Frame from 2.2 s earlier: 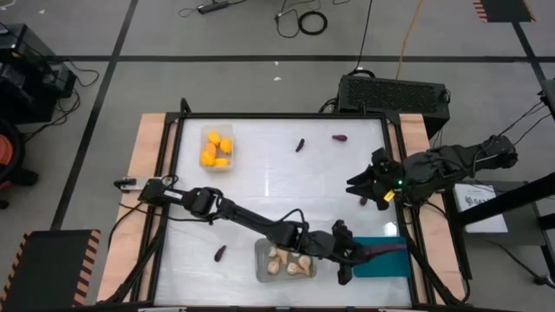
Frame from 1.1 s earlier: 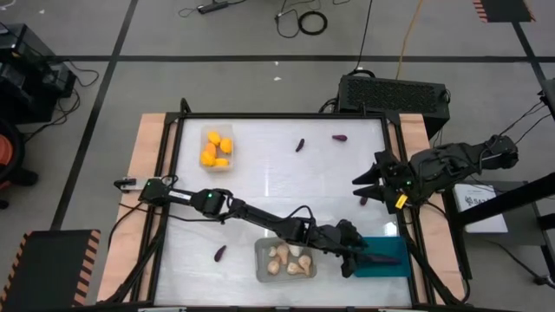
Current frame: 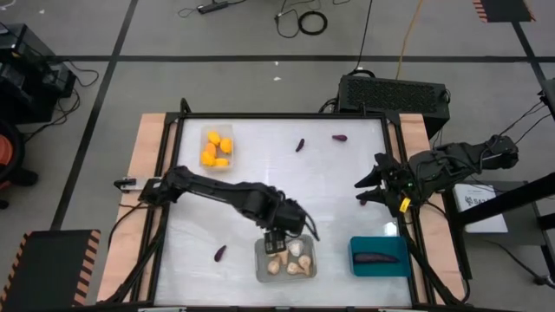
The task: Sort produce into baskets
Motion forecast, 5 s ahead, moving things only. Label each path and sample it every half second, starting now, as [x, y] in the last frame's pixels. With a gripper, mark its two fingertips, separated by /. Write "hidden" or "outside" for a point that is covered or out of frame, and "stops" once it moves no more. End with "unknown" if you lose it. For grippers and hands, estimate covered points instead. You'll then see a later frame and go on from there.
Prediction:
small purple eggplant: [220, 253] hidden hidden hidden hidden hidden hidden [310, 228] [359, 236] [365, 247] [360, 265]
robot's left gripper: [275, 216]/[278, 232] [244, 237]/[246, 255] [215, 246]/[221, 260] [217, 244]/[226, 254] [219, 252]/[225, 259] [224, 257]/[225, 259] [251, 249]/[252, 252] [310, 227]/[311, 229] [365, 237]/[365, 240] [369, 249]/[369, 252] [369, 244]/[370, 252]
robot's right gripper: [356, 197]/[355, 187] [344, 194]/[345, 185] [324, 202]/[327, 194] [321, 206]/[323, 199] [321, 207]/[324, 198] [321, 207]/[324, 198] [324, 212]/[326, 203] [344, 214]/[347, 207] [368, 207]/[372, 200] [366, 203]/[370, 195] [366, 203]/[370, 195]

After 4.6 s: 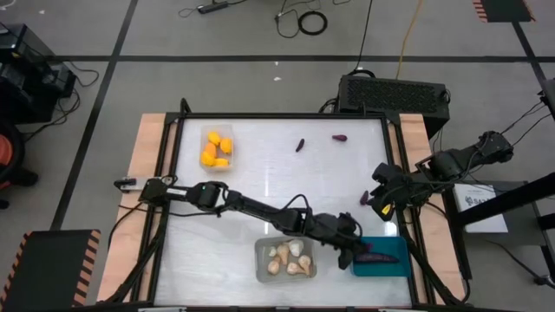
small purple eggplant: [366, 249] [359, 269] [367, 270] stops
robot's left gripper: [369, 248]/[369, 251] [368, 244]/[370, 252] [341, 233]/[343, 240] [298, 185]/[303, 194] [259, 176]/[266, 185] [254, 182]/[260, 190] [262, 191]/[268, 200] [269, 203]/[275, 211] [273, 201]/[278, 211] [228, 155]/[234, 165] [252, 184]/[253, 192]
robot's right gripper: [366, 203]/[370, 195] [366, 203]/[370, 195] [360, 193]/[365, 186] [346, 167]/[351, 160] [323, 155]/[329, 149] [331, 147]/[336, 140] [344, 147]/[347, 139] [338, 142]/[340, 134] [341, 147]/[343, 141] [342, 155]/[343, 153] [342, 184]/[343, 182]

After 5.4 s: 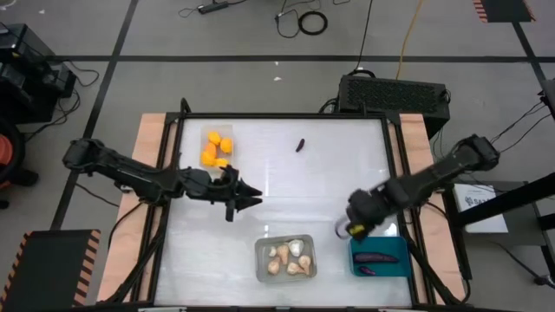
robot's right gripper: [363, 226]/[365, 225] [376, 252]/[380, 248] [373, 246]/[381, 238] [360, 211]/[370, 200] [356, 200]/[368, 192] [358, 199]/[370, 193] [359, 200]/[365, 196] [355, 204]/[355, 203] [345, 225]/[345, 224] [369, 251]/[371, 248] [361, 234]/[366, 228]

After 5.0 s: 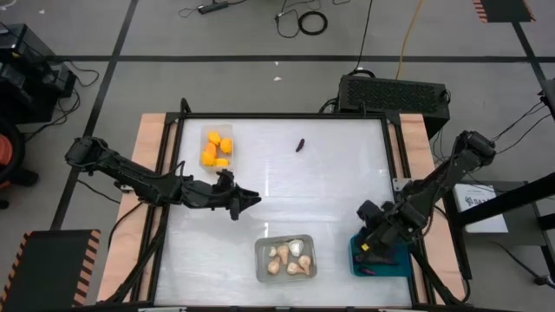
robot's left gripper: [259, 195]/[261, 199] [261, 206]/[263, 209] [266, 230]/[268, 234] [265, 236]/[266, 240] [261, 240]/[262, 245] [260, 241]/[262, 245] [258, 247]/[259, 253] [260, 240]/[262, 247] [274, 216]/[275, 221] [276, 211]/[276, 217] [256, 187]/[256, 192]
robot's right gripper: [361, 234]/[366, 228] [319, 175]/[326, 171] [301, 134]/[310, 132] [295, 140]/[306, 137] [297, 149]/[307, 147] [300, 150]/[302, 149] [305, 170]/[305, 170] [326, 220]/[326, 220] [368, 253]/[368, 253] [374, 256]/[381, 249] [369, 241]/[374, 233]

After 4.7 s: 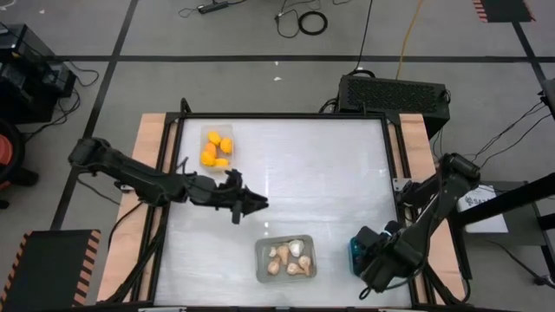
robot's left gripper: [269, 201]/[269, 206] [246, 180]/[246, 187] [238, 172]/[239, 179] [229, 158]/[233, 165] [215, 146]/[218, 153] [219, 149]/[220, 154] [221, 149]/[222, 152] [221, 148]/[222, 151] [223, 151]/[224, 154] [234, 161]/[234, 166] [225, 161]/[225, 165]
robot's right gripper: [372, 256]/[378, 248] [370, 228]/[374, 220] [368, 193]/[368, 190] [366, 193]/[366, 193] [371, 166]/[371, 166] [362, 176]/[362, 176] [363, 174]/[363, 174] [356, 177]/[356, 177] [353, 176]/[353, 176] stops

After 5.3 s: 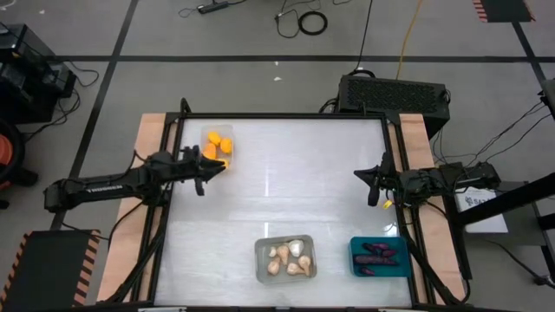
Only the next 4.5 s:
robot's left gripper: [225, 164]/[226, 168] [219, 152]/[221, 155] stops

